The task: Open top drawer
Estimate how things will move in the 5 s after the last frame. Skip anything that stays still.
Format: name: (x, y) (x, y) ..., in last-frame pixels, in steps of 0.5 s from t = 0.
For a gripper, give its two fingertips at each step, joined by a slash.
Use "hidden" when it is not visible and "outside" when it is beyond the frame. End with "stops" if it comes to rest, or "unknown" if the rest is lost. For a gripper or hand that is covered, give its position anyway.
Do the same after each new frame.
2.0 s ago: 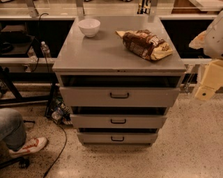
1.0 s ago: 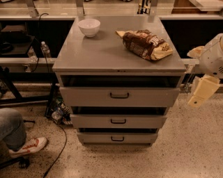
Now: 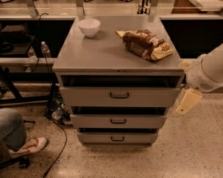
gray top drawer: (120, 91) (120, 91) (120, 91) (120, 91) (120, 91) (120, 91) (120, 91) (120, 92) (120, 97) (120, 100) (120, 100)
robot gripper: (179, 65)/(176, 113) (174, 79)/(171, 122) (166, 82)/(164, 122) (160, 82)/(157, 121) (158, 83)/(156, 120) (155, 83)/(154, 119) (152, 82)/(152, 117) (153, 87)/(152, 112) (155, 95)/(155, 113) (157, 101)/(158, 114) (157, 102)/(158, 115)

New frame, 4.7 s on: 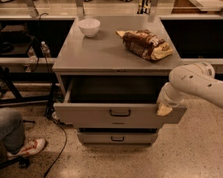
gray top drawer: (120, 100) (120, 100) (120, 103) stops
robot gripper: (157, 102)/(158, 114) (157, 103)/(158, 115) (160, 108)/(161, 121) (163, 112)/(163, 125) (163, 112)/(163, 124) (164, 110)/(164, 127) (165, 104)/(166, 138) (165, 101)/(167, 145) (164, 102)/(167, 146) (162, 105)/(166, 144) (161, 111)/(164, 138)

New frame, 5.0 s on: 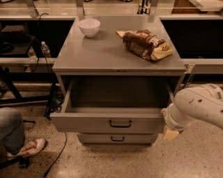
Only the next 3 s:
gray top drawer: (120, 105) (121, 111) (121, 117) stops
robot gripper: (161, 111)/(164, 138) (166, 123)/(168, 144) (171, 135)/(172, 150) (171, 135)/(172, 150) (172, 132)/(173, 153) (175, 124)/(176, 158) (180, 112)/(182, 163)

